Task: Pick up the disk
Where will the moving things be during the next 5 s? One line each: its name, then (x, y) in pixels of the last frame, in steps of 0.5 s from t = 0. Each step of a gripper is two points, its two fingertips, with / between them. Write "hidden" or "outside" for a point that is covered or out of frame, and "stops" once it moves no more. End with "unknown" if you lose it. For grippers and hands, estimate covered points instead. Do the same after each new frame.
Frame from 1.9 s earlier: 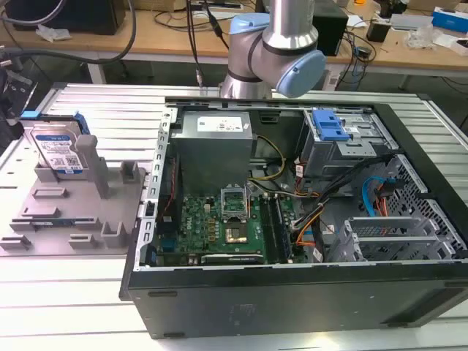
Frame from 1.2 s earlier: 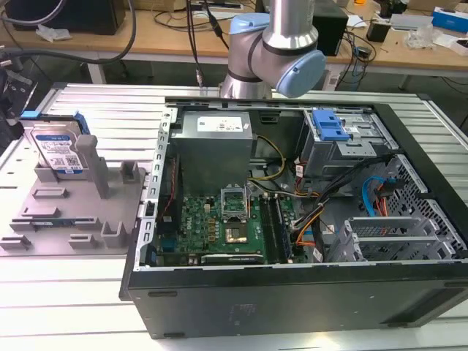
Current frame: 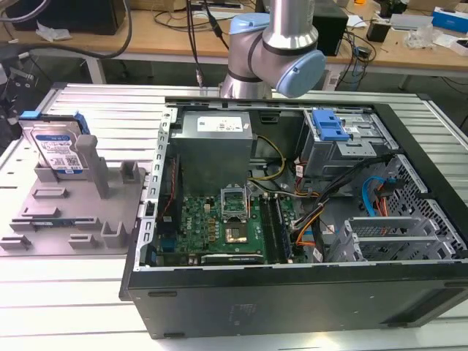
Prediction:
robot gripper: (19, 137)/(26, 114) (27, 135)/(18, 119) (31, 133)/(12, 123) (31, 133)/(9, 127) (31, 132)/(6, 130) (31, 131)/(4, 134) (31, 131)/(3, 138) (30, 130)/(3, 142) (30, 130)/(4, 144) stops

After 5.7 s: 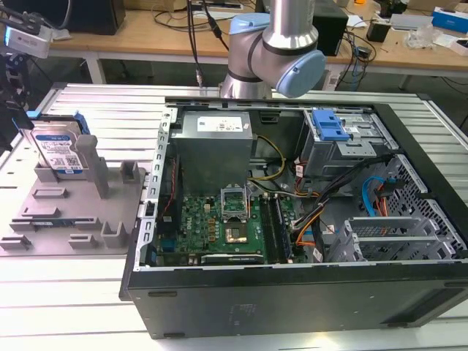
robot gripper: (31, 129)/(7, 149) (32, 127)/(10, 146) (33, 124)/(12, 143) (35, 122)/(15, 140) (37, 117)/(19, 135) (40, 110)/(23, 128) (43, 104)/(27, 120) (45, 99)/(31, 115) (38, 101)/(23, 116) (35, 103)/(20, 118) (34, 103)/(20, 118)

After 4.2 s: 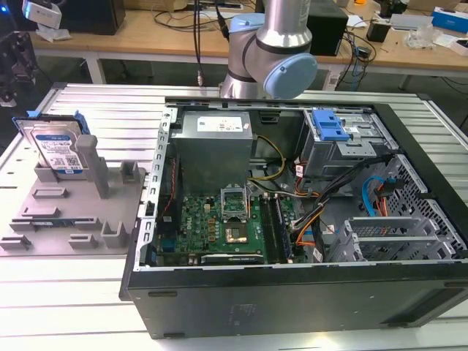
robot gripper: (35, 102)/(20, 117) (34, 103)/(20, 118) (34, 104)/(21, 119) (36, 106)/(23, 122) (37, 108)/(24, 124) (39, 110)/(26, 126) (40, 112)/(27, 129) (41, 114)/(29, 131) (42, 116)/(30, 133) stops

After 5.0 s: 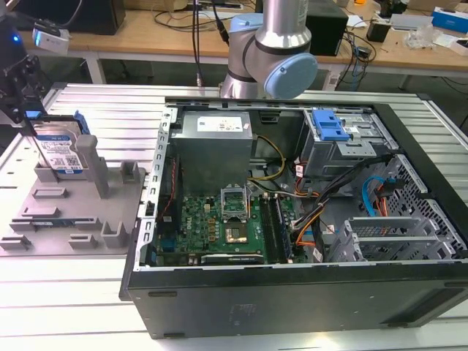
robot gripper: (43, 119)/(31, 136) (44, 120)/(33, 137) (45, 121)/(34, 138) (45, 122)/(34, 139) (44, 122)/(34, 139) (44, 123)/(35, 139) (44, 123)/(35, 139) (43, 125)/(35, 139) (42, 128)/(36, 138) (41, 130)/(36, 138) (39, 132)/(37, 137)

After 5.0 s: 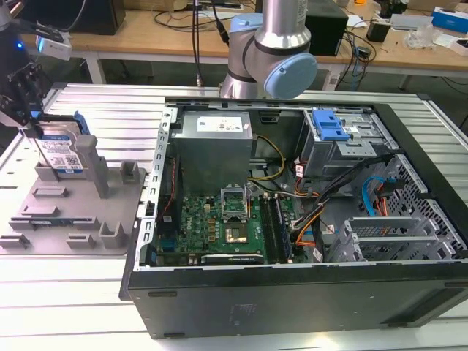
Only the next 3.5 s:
hard disk in blue caddy: (56, 146) (53, 137) (50, 128) (47, 118) (43, 107) (39, 96) (34, 84) (31, 76)
robot gripper: (39, 132)/(37, 137) (34, 123)/(31, 128) (28, 113)/(26, 118) (22, 102)/(20, 107) (15, 89)/(13, 94) (8, 76)/(6, 81) (3, 61)/(2, 66) (0, 52)/(0, 57)

